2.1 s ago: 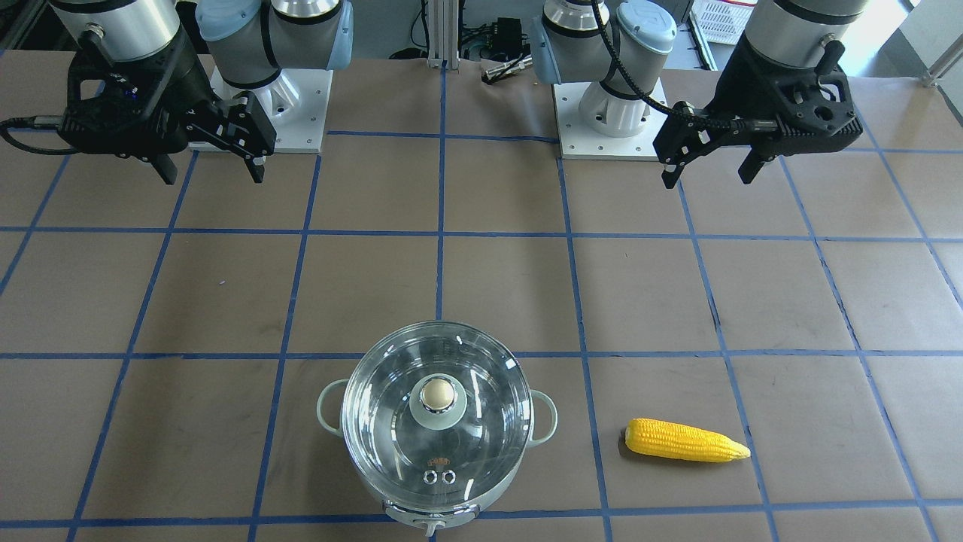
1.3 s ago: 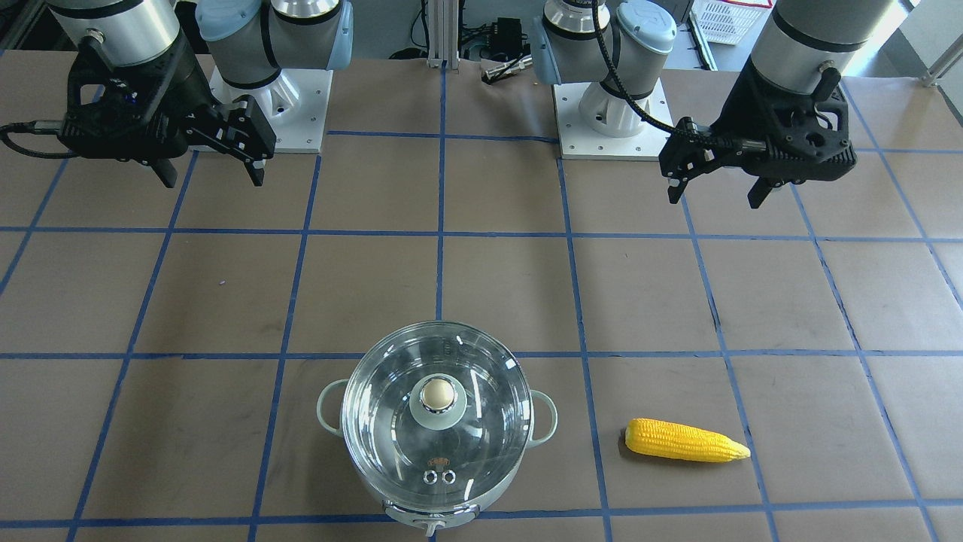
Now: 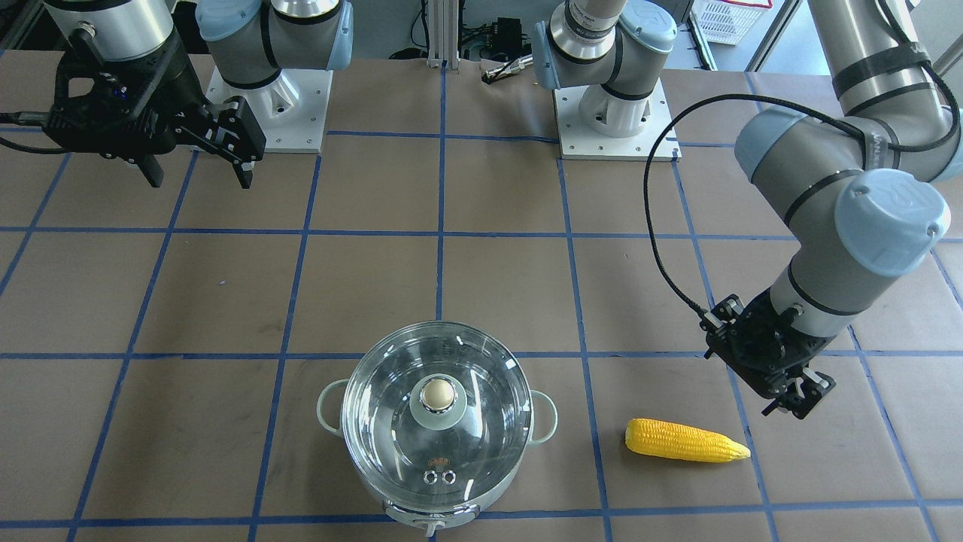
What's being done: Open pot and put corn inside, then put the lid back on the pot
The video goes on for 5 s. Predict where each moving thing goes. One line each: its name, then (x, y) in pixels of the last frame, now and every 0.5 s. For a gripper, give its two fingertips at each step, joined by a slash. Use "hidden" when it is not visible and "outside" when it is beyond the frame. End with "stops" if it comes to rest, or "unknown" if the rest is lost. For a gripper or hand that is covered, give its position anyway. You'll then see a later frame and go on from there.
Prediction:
yellow corn cob: (686, 441) (686, 441) (686, 441) (686, 441) (686, 441) (687, 441) (688, 441) (694, 437) (717, 419) (714, 406) (693, 400)
robot's left gripper: (764, 406)/(709, 356) (765, 440)/(724, 384) (736, 454)/(704, 397) (718, 466)/(692, 409) (711, 467)/(689, 410) (704, 468)/(685, 411) (695, 468)/(679, 418) (697, 457)/(687, 430) (726, 444)/(714, 417) (719, 426)/(709, 404) (699, 422)/(691, 399)
robot's right gripper: (245, 185)/(161, 182) (246, 179)/(163, 176) (244, 170)/(159, 166) (241, 162)/(156, 158) (243, 163)/(159, 158) (243, 169)/(158, 165) (241, 171)/(157, 166) (242, 171)/(158, 166) (243, 172)/(159, 167) (241, 184)/(155, 179) (330, 291)/(247, 282)

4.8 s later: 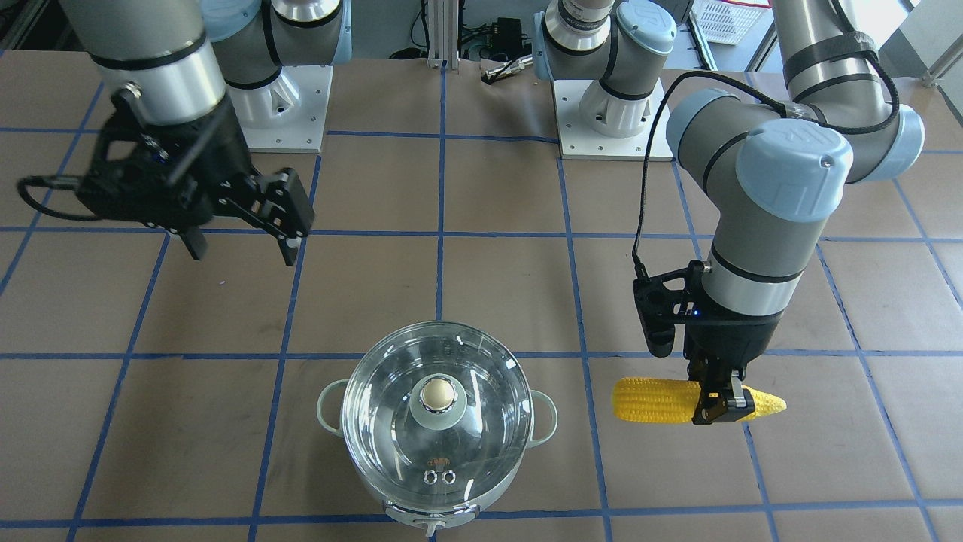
yellow corn cob: (697, 400) (684, 399) (672, 397) (671, 396) (678, 395) (686, 395) (672, 390) (657, 386) (615, 383) (495, 385) (446, 393)
glass pot lid with knob: (436, 413) (436, 413) (436, 413) (436, 413) (435, 413) (435, 414) (398, 370) (357, 322) (318, 272) (282, 216) (270, 206)
robot's left gripper: (701, 422)/(693, 400) (687, 423)/(681, 400) (666, 422)/(660, 400) (686, 417)/(679, 395) (691, 415)/(684, 393) (688, 415)/(682, 393) (686, 413)/(679, 391) (680, 407)/(671, 386) (596, 396)/(587, 375) (486, 406)/(480, 386) (433, 417)/(430, 397)
robot's right gripper: (281, 255)/(195, 247) (428, 352)/(350, 342) (459, 403)/(389, 392) (459, 411)/(394, 402) (459, 413)/(403, 405) (450, 414)/(412, 408) (452, 409)/(413, 403) (394, 324)/(350, 318) (301, 221)/(255, 217) (292, 193)/(247, 190) (290, 193)/(244, 191)

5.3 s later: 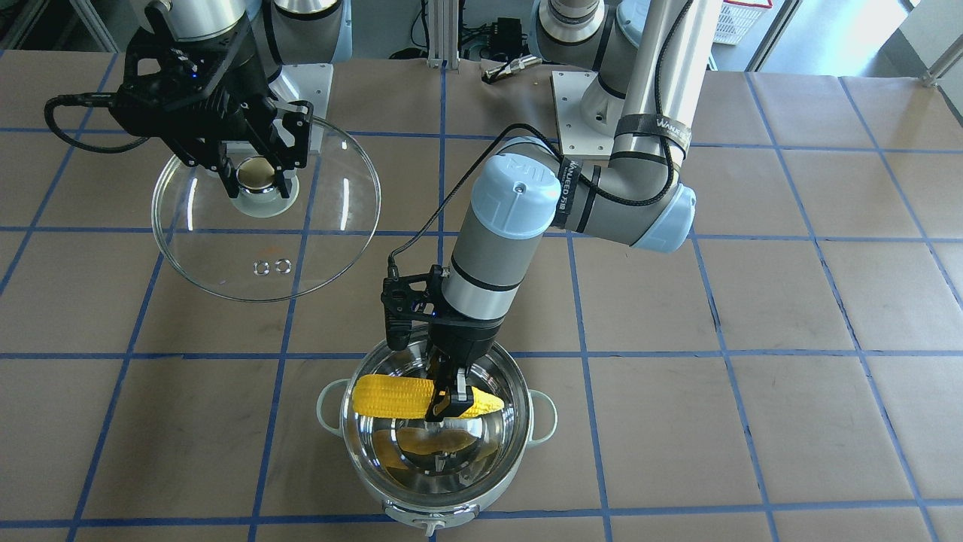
yellow corn cob: (426, 399) (431, 409) (435, 416) stops
glass pot lid with knob: (266, 208) (264, 209) (275, 224) (318, 273) (361, 322) (410, 367) (438, 395) (437, 401) (436, 407) (434, 414) (432, 419)
robot's left gripper: (431, 420)/(427, 398) (437, 430)/(426, 383) (452, 416)/(423, 361) (560, 380)/(508, 327) (686, 325)/(610, 289) (713, 248)/(636, 236) (712, 221)/(640, 221) (705, 220)/(635, 221) stops
robot's right gripper: (285, 194)/(239, 193) (280, 195)/(233, 194) (281, 200)/(234, 199) (290, 241)/(242, 241) (412, 321)/(368, 319) (456, 378)/(416, 374) (455, 395)/(415, 390) (456, 401)/(417, 396) (454, 404)/(416, 399) (445, 409)/(407, 403) (448, 419)/(409, 414)

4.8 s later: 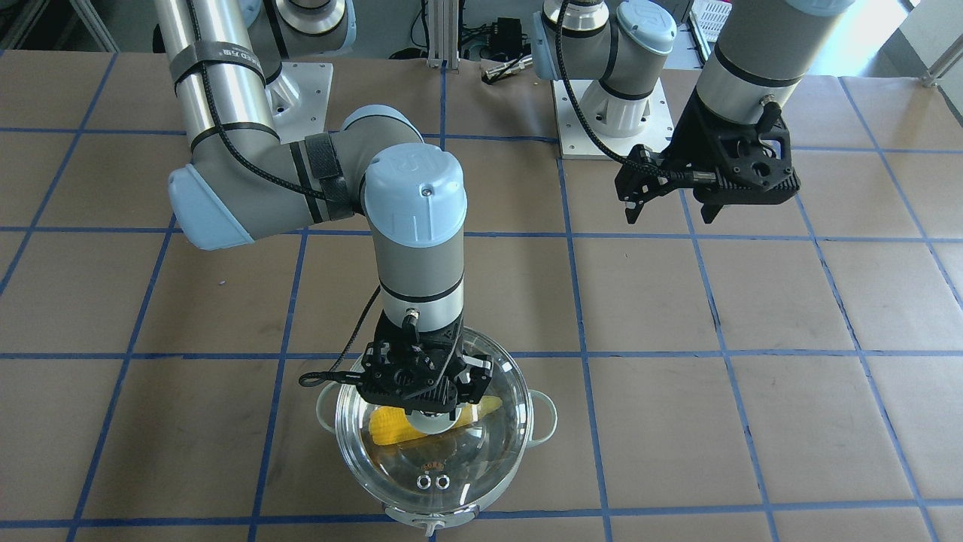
robot's right gripper: (447, 417)/(408, 411) (447, 420)/(409, 414) (448, 418)/(410, 411) (451, 415)/(413, 408) (451, 408)/(413, 401) (450, 408)/(413, 401) (452, 408)/(406, 400) (437, 377)/(363, 366) (325, 238)/(247, 224) (307, 175)/(228, 161) (306, 164)/(226, 153)

